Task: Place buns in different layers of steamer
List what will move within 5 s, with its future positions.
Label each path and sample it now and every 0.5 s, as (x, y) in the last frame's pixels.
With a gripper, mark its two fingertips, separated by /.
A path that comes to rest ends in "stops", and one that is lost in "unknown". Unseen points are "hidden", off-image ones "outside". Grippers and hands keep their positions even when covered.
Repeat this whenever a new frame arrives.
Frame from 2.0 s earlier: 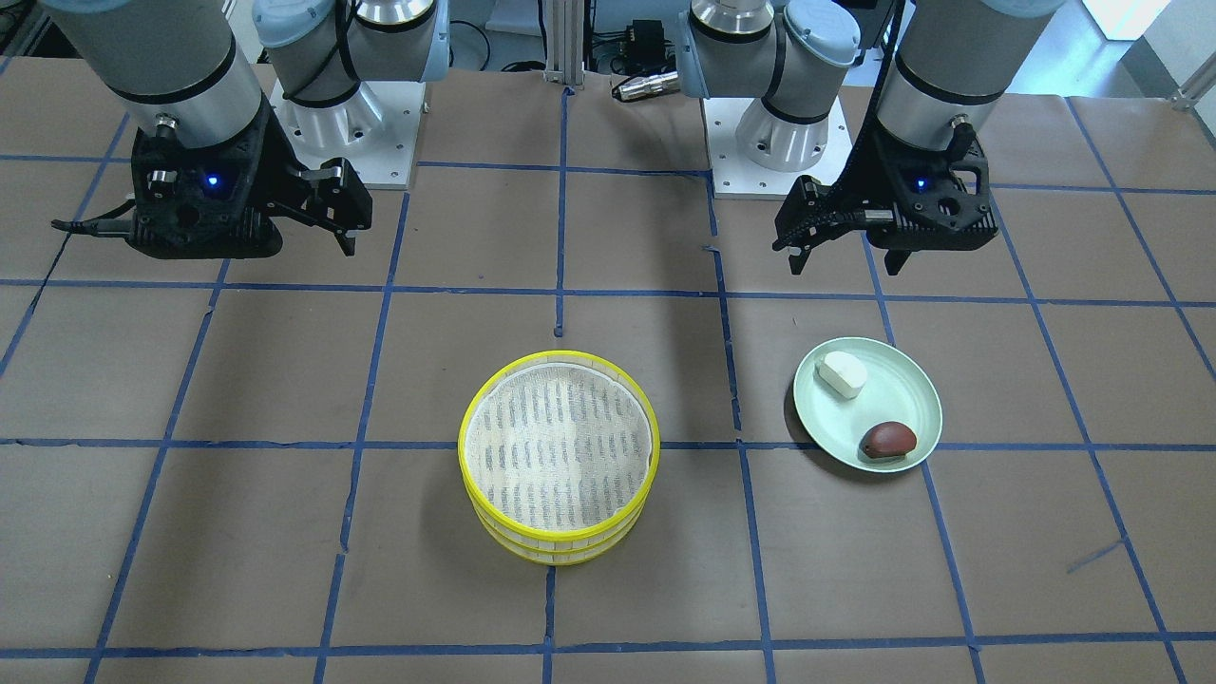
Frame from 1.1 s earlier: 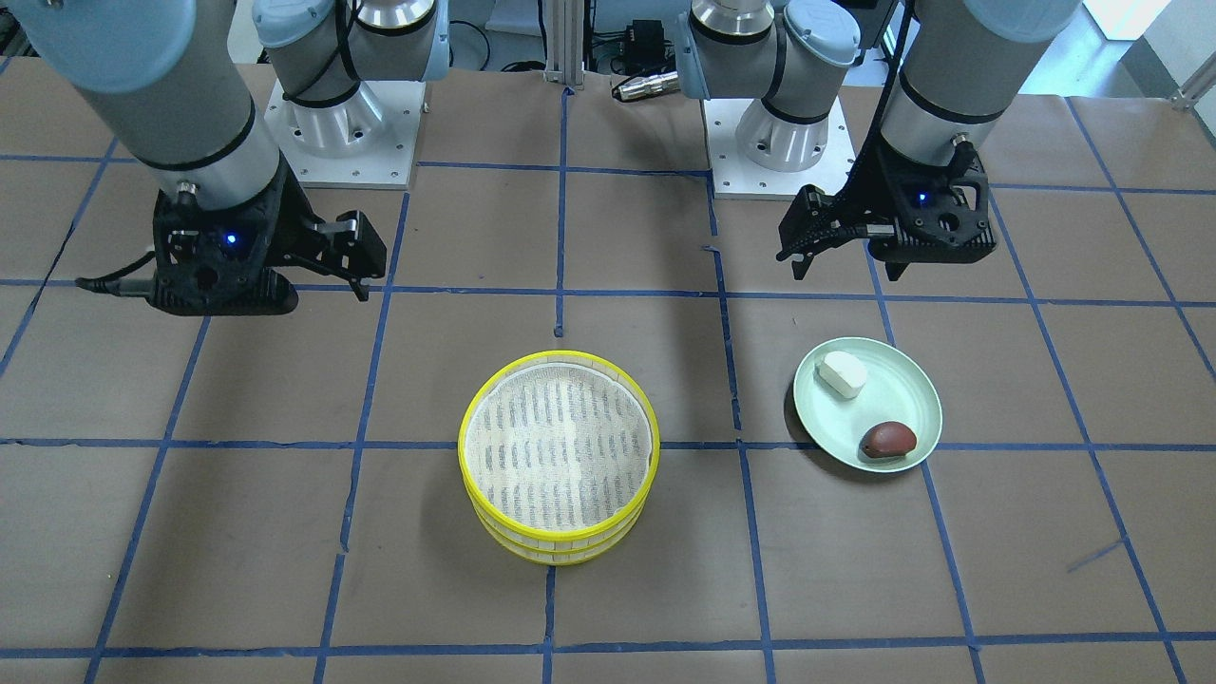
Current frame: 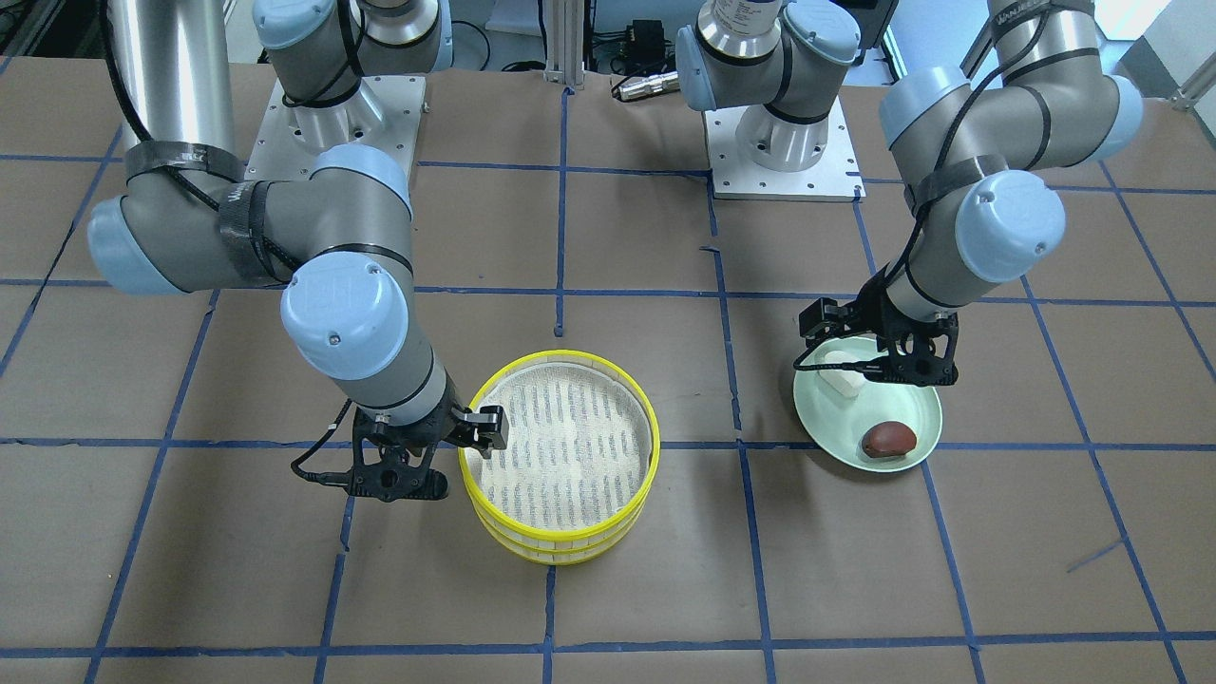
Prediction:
yellow-rimmed steamer layer: (559, 450) (545, 441) (531, 432) (503, 426) (441, 426) (379, 426) (354, 426) (397, 434) (485, 448) (549, 454) (554, 454)
white bun: (842, 374) hidden hidden hidden hidden (585, 473) (593, 480) (600, 486) (600, 486) hidden hidden
robot's left gripper: (877, 343)/(812, 339) (878, 365)/(817, 364) (867, 369)/(822, 368) (873, 383)/(866, 383) (784, 387)/(777, 386) (607, 457)/(599, 457) (599, 455)/(547, 459) (691, 461)/(614, 456) (865, 415)/(795, 399) (910, 408)/(845, 392) (923, 432)/(859, 418)
robot's right gripper: (486, 450)/(421, 447) (478, 448)/(442, 447) (457, 435)/(450, 435) (387, 425)/(379, 426) (268, 437)/(259, 439) (255, 438)/(246, 439) (255, 437)/(247, 438) (276, 433)/(267, 433) (401, 435)/(393, 433) (459, 432)/(452, 430) (463, 437)/(456, 436)

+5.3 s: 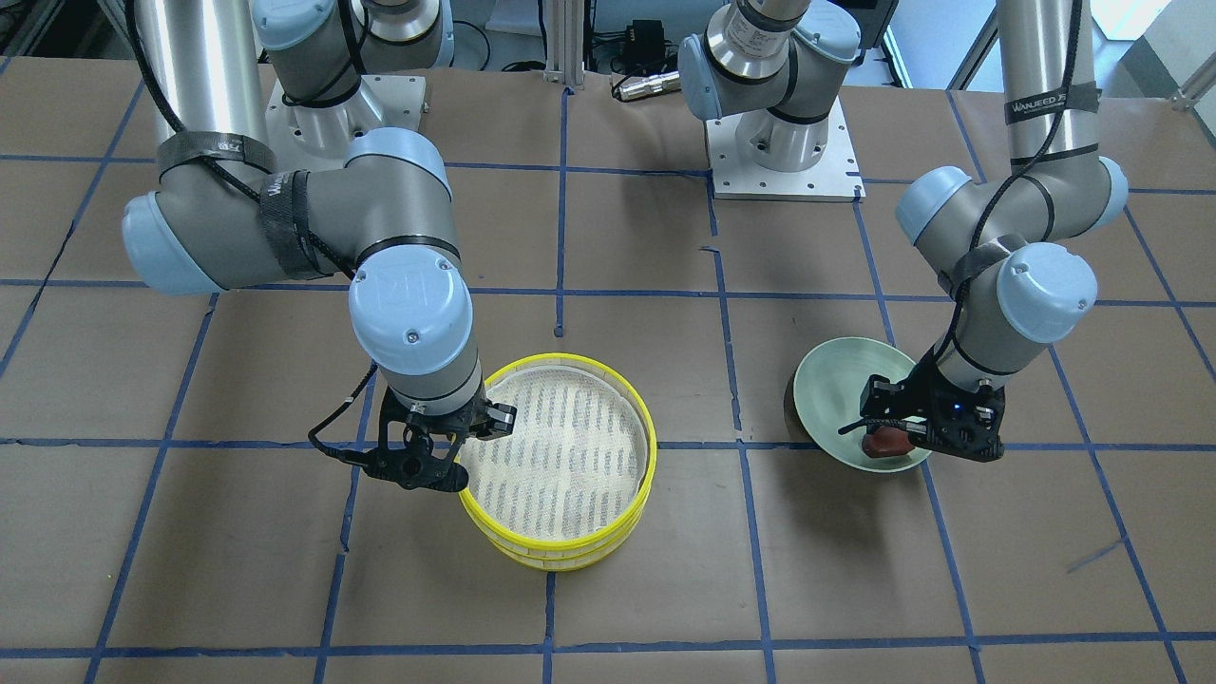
brown bun: (887, 441) (887, 441) (817, 422) (740, 401) (686, 399) (641, 404) (570, 426) (493, 451) stops
robot's left gripper: (921, 438)/(870, 427) (895, 439)/(883, 436) (896, 431)/(893, 430) (778, 394)/(775, 394) (663, 397)/(659, 397) (649, 399)/(644, 399) (610, 407)/(606, 407) (608, 449)/(560, 451) (702, 428)/(620, 416) (848, 322)/(762, 311) (875, 290)/(789, 282)
robot's right gripper: (463, 434)/(456, 433) (462, 426)/(455, 424) (463, 431)/(456, 430) (465, 433)/(458, 432) (467, 434)/(460, 433) (478, 432)/(453, 426) (448, 393)/(375, 382) (385, 250)/(297, 247) (356, 241)/(257, 238) (345, 246)/(244, 248) (334, 249)/(231, 253)

